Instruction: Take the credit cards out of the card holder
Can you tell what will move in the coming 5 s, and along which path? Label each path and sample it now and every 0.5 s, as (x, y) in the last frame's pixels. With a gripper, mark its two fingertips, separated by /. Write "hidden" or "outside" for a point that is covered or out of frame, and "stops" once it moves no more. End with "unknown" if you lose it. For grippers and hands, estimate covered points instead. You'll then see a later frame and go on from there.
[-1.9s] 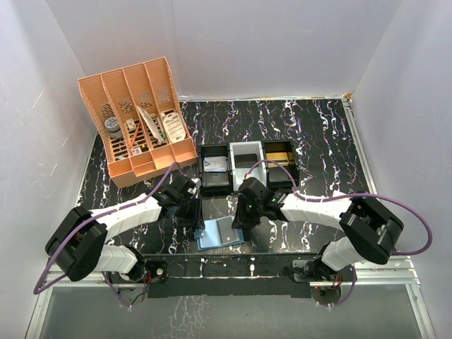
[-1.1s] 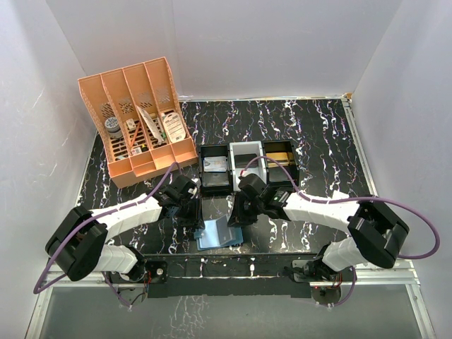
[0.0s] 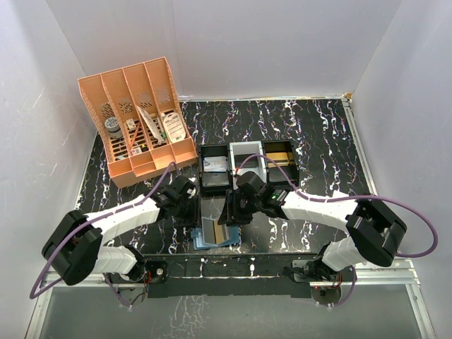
black credit card: (208, 231) (206, 233) (206, 234) (208, 233) (210, 233) (212, 232) (214, 231) (215, 229) (215, 229) (216, 229) (220, 224)
robot's left gripper: (199, 224)/(204, 224) (186, 214)/(197, 213) (202, 223)/(206, 223) (202, 225)/(205, 225) (202, 225)/(205, 225) (202, 226)/(204, 226) (201, 225)/(204, 225) (205, 214)/(212, 214) (207, 232)/(209, 232) (207, 232)/(209, 232) (205, 229)/(208, 229)
robot's right gripper: (219, 222)/(226, 223) (222, 216)/(228, 217) (211, 228)/(216, 229) (212, 231)/(216, 232) (215, 233)/(215, 233) (217, 234)/(217, 234) (221, 230)/(221, 230) (222, 230)/(222, 230) (222, 229)/(222, 229) (217, 227)/(218, 228) (221, 224)/(221, 224)

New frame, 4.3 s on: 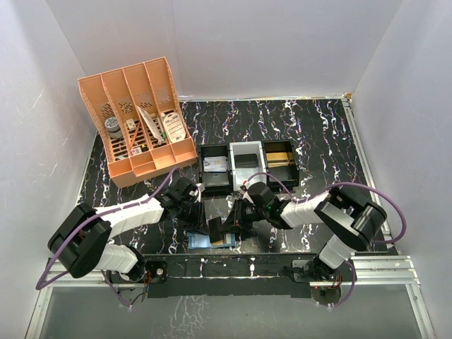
black credit card: (215, 230) (218, 228) (227, 208) (238, 184) (268, 165) (262, 151) (247, 157) (244, 161) stops
robot's left gripper: (207, 232)/(209, 232) (207, 231)/(209, 231) (202, 224)/(208, 224) (185, 211)/(204, 211) (169, 202)/(193, 202) (152, 187)/(176, 185) (157, 187)/(180, 185) stops
robot's right gripper: (220, 230)/(221, 230) (219, 226)/(219, 226) (223, 219)/(223, 219) (236, 189)/(236, 189) (268, 161)/(268, 161) (265, 147)/(265, 147) (255, 153)/(255, 153) (249, 154)/(249, 154) (243, 153)/(243, 153) (243, 156)/(243, 155) (243, 164)/(244, 159)

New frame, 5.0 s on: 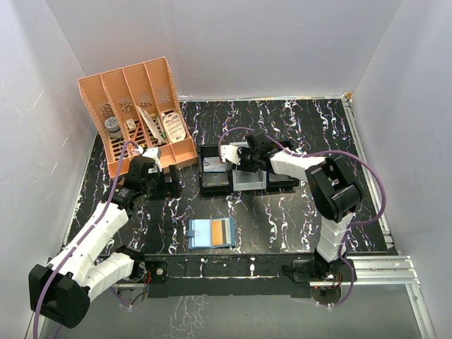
robot's left gripper: (159, 186)/(182, 186) (158, 186)/(182, 186) (162, 187)/(184, 186) (184, 198)/(200, 196) (192, 206)/(206, 205) (205, 219)/(215, 219) (208, 227)/(216, 226) (209, 230)/(214, 228) (209, 226)/(212, 226) (211, 232)/(214, 231) (213, 233)/(215, 232)
robot's right gripper: (243, 165)/(244, 159) (240, 150)/(243, 142) (246, 142)/(267, 133) (228, 189)/(238, 189) (223, 221)/(228, 222) (225, 224)/(228, 225) stops

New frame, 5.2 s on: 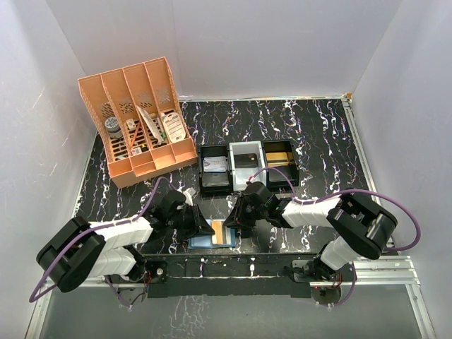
gold credit card with black stripe: (220, 232) (218, 232) (215, 231) (215, 231) (215, 231) (212, 226) (208, 217) (208, 212) (210, 208) (212, 207) (214, 206)
robot's left gripper: (214, 232)/(214, 232) (213, 231)/(213, 231) (210, 230)/(210, 230) (210, 230)/(210, 230) (212, 230)/(215, 229) (210, 226)/(210, 226) (205, 216)/(205, 216) (203, 209)/(203, 209) (208, 209)/(208, 209) stops
robot's right gripper: (225, 224)/(227, 225) (226, 223)/(229, 224) (224, 222)/(227, 223) (220, 226)/(223, 227) (220, 226)/(223, 227) (220, 222)/(226, 224) (221, 208)/(233, 211) (229, 199)/(241, 202) (227, 203)/(234, 207) (220, 202)/(223, 203) (219, 203)/(221, 204)

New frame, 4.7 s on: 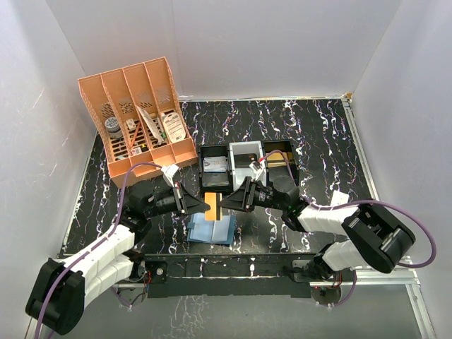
gold credit card with black stripe: (213, 206) (214, 206) (214, 206) (215, 205) (216, 203) (225, 191) (251, 171) (283, 152) (286, 148) (278, 154) (275, 157)
robot's left gripper: (209, 209)/(209, 209) (210, 210)/(210, 210) (210, 210)/(210, 210) (210, 209)/(210, 209) (210, 209)/(210, 209) (194, 199)/(206, 200) (175, 192)/(195, 193) (151, 177)/(174, 174) (142, 176)/(166, 173) stops
robot's right gripper: (220, 203)/(222, 204) (219, 204)/(219, 204) (217, 203)/(217, 203) (216, 203)/(216, 203) (215, 203)/(215, 203) (231, 186)/(231, 186) (252, 167)/(252, 167) (283, 152)/(283, 152) (291, 143)/(291, 143) (285, 152)/(285, 152) (279, 154)/(279, 154)

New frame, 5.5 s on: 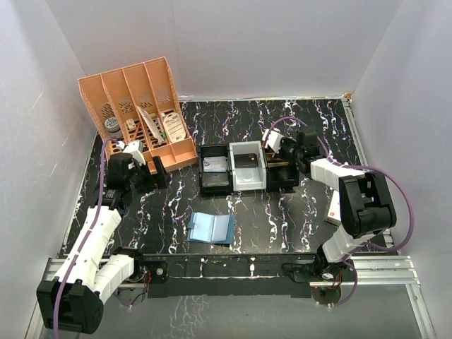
robot's left gripper: (148, 176)/(170, 174) (150, 176)/(173, 175) (151, 176)/(173, 175) (151, 178)/(173, 176) (151, 178)/(173, 176) (151, 178)/(173, 176) (151, 178)/(173, 176) (151, 178)/(173, 176) (151, 178)/(173, 177) (151, 178)/(173, 176) (171, 191)/(186, 188)
robot's right gripper: (276, 147)/(276, 147) (275, 154)/(276, 152) (275, 159)/(277, 155) (275, 160)/(277, 156) (274, 149)/(280, 145) (278, 166)/(282, 166) (274, 168)/(277, 168) (275, 165)/(279, 165) (274, 163)/(281, 163) (263, 135)/(275, 137) (230, 221)/(239, 223)

